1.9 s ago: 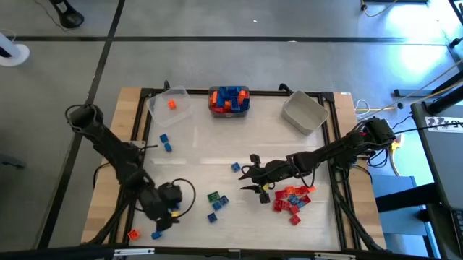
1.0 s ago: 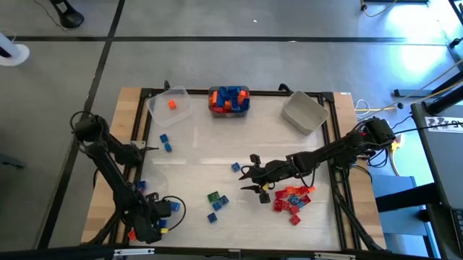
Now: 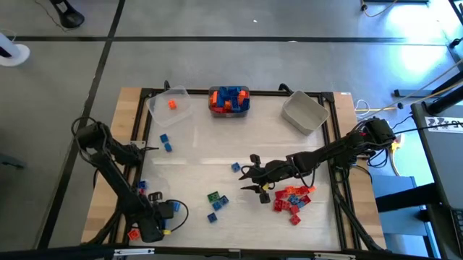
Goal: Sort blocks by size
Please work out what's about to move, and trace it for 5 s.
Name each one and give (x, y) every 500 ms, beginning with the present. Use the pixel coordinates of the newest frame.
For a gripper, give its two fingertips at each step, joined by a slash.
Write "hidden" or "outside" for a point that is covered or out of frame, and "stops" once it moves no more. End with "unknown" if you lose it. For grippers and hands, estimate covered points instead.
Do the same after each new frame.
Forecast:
small blue block: (162, 224) hidden (185, 176) hidden hidden hidden hidden hidden hidden (176, 111) (176, 111)
robot's left gripper: (163, 215)/(164, 224) (165, 215)/(166, 221) (186, 174)/(188, 180) (187, 127)/(191, 131) (175, 102)/(180, 105) (172, 103)/(177, 107) (173, 106)/(177, 109) (172, 107)/(180, 112) (183, 116)/(190, 123) (183, 147)/(189, 154) (167, 138)/(176, 144)
robot's right gripper: (241, 188)/(239, 180) (241, 188)/(240, 180) (240, 189)/(238, 180) (230, 189)/(229, 180) stops

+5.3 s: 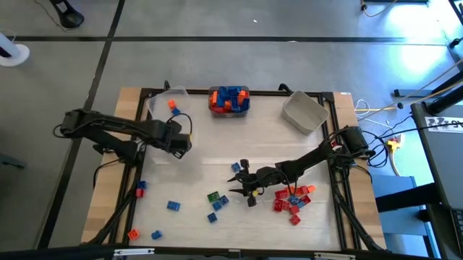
robot's left gripper: (166, 137)/(174, 143) (164, 139)/(170, 147) (164, 142)/(169, 150) (167, 147)/(171, 153) (172, 146)/(176, 150) (187, 129)/(190, 134) (184, 111)/(188, 114) (176, 103)/(181, 106) (178, 104)/(183, 106) (173, 107)/(178, 109) (173, 108)/(180, 110)

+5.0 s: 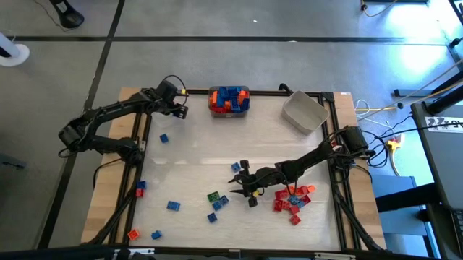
robot's left gripper: (173, 108)/(180, 110) (173, 107)/(180, 110) (168, 127)/(176, 131) (163, 137)/(171, 141) (159, 136)/(167, 138) (160, 135)/(168, 136) (164, 134)/(172, 136) (166, 135)/(174, 137) (167, 135)/(173, 137) (170, 136)/(175, 138) (180, 123)/(185, 125)

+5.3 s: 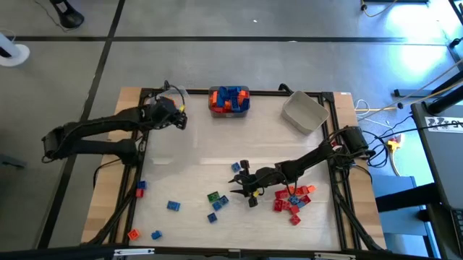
small blue block: (236, 167) (236, 167) (236, 167) (236, 167) (236, 167) hidden (236, 167) (234, 166) (232, 165) (229, 164) (211, 140)
robot's left gripper: (174, 112)/(180, 114) (164, 103)/(170, 105) (162, 102)/(170, 104) (179, 117)/(186, 123) (189, 141)/(193, 149) (187, 161)/(189, 170) (188, 171)/(191, 180) stops
robot's right gripper: (230, 191)/(228, 183) (230, 191)/(228, 183) (230, 191)/(228, 183) (230, 190)/(229, 182) (230, 182)/(230, 173) (230, 168)/(231, 160) (234, 171)/(234, 162) (236, 177)/(234, 164) (235, 176)/(233, 167) (227, 168)/(227, 161) (207, 143)/(208, 137)

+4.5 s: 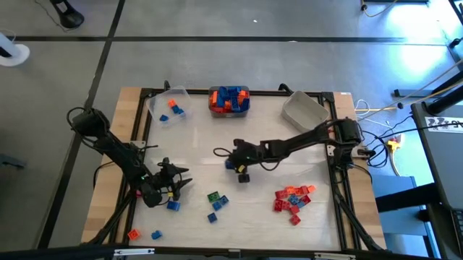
small blue block: (229, 164) (211, 140) (195, 121) (187, 107) (180, 95) (181, 100) (184, 106) stops
robot's right gripper: (227, 168)/(227, 161) (207, 143)/(208, 137) (192, 122)/(194, 116) (180, 108)/(183, 102) (177, 96)/(180, 91) (177, 99)/(180, 94) (177, 100)/(181, 92) (182, 111)/(184, 99) (216, 143)/(215, 130) (232, 181)/(229, 169) (232, 204)/(228, 192)

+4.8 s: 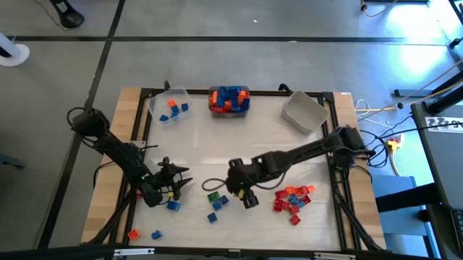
small blue block: (224, 200) (224, 200) (225, 199) (224, 199) (221, 199) (219, 199) (221, 197) hidden hidden hidden (219, 154)
green block: (213, 196) (213, 196) (213, 196) (213, 196) (212, 196) (212, 196) (211, 195) (201, 195) stops
robot's left gripper: (189, 170)/(192, 179) (189, 170)/(193, 178) (189, 170)/(193, 178) (189, 170)/(193, 178) (189, 170)/(193, 178) (189, 169)/(193, 178) (189, 169)/(193, 177) (189, 169)/(193, 177) (189, 169)/(193, 177) (190, 169)/(193, 178) (196, 164)/(200, 173)
robot's right gripper: (234, 195)/(230, 184) (229, 208)/(225, 197) (225, 206)/(221, 195) (224, 204)/(221, 193) (223, 201)/(221, 195) (222, 200)/(220, 193) (216, 203)/(214, 190) (222, 201)/(219, 190) (223, 200)/(221, 193) (217, 182)/(217, 175) (213, 164)/(213, 157)

